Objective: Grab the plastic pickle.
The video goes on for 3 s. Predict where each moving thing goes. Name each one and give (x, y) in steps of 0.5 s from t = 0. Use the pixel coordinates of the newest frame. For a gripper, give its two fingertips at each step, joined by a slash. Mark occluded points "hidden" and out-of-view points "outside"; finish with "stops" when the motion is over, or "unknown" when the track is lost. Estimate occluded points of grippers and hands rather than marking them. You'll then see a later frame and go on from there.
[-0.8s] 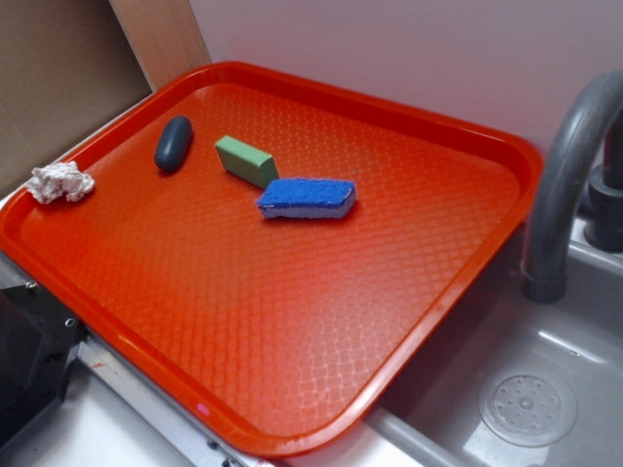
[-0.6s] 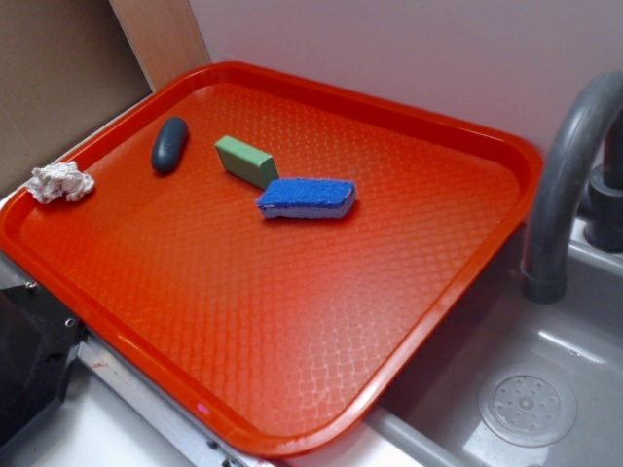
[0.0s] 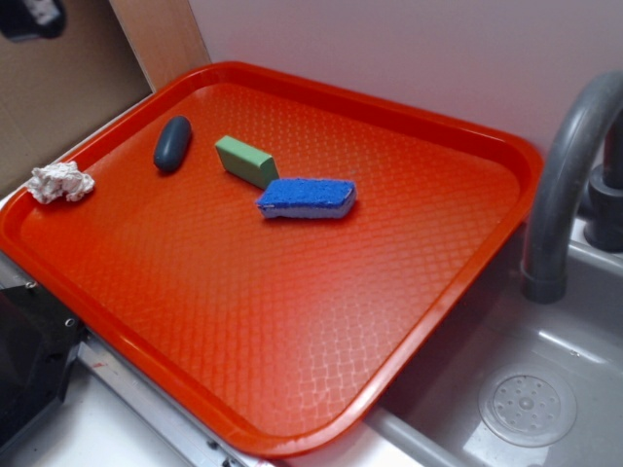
dark green plastic pickle: (172, 144) (168, 146) (168, 145) (170, 145) (172, 146) (141, 124) (93, 83)
robot's right gripper: outside/(53, 31) (39, 68)/(111, 51) (102, 103)/(166, 86) (140, 135)/(201, 124) (167, 139)/(220, 131) (145, 132)/(187, 131) (109, 66)/(150, 61)

